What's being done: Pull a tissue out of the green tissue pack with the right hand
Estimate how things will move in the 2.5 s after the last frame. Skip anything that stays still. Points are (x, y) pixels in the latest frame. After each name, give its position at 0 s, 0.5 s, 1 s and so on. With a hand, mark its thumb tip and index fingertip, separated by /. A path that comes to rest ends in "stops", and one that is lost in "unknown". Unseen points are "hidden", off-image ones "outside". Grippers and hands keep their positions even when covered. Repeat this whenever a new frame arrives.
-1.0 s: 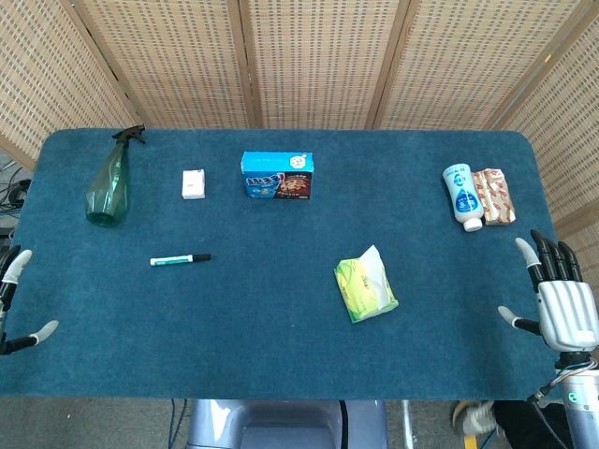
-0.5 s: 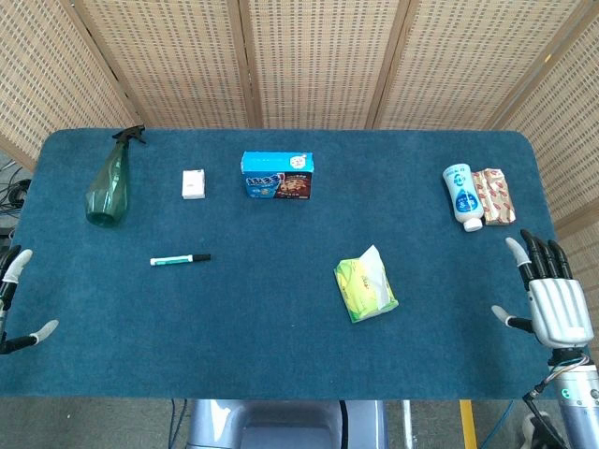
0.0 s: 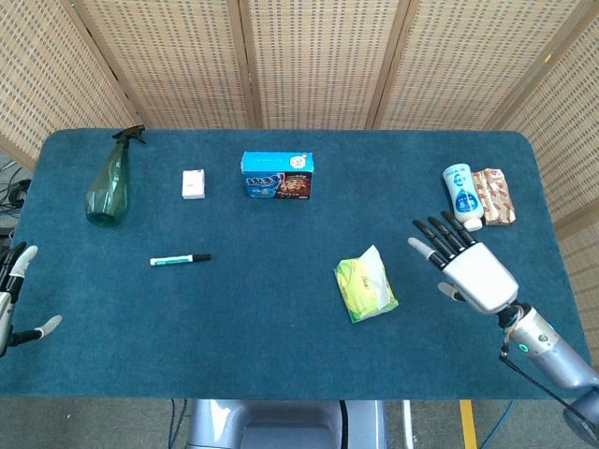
white tissue: (374, 273) (374, 273) hidden (375, 264) (372, 215) (342, 198)
right robot hand: (440, 285)/(410, 240) (380, 288)/(362, 270) (365, 289)/(356, 288) (368, 266)/(361, 265) (382, 189)/(377, 177) (362, 171)/(362, 155)

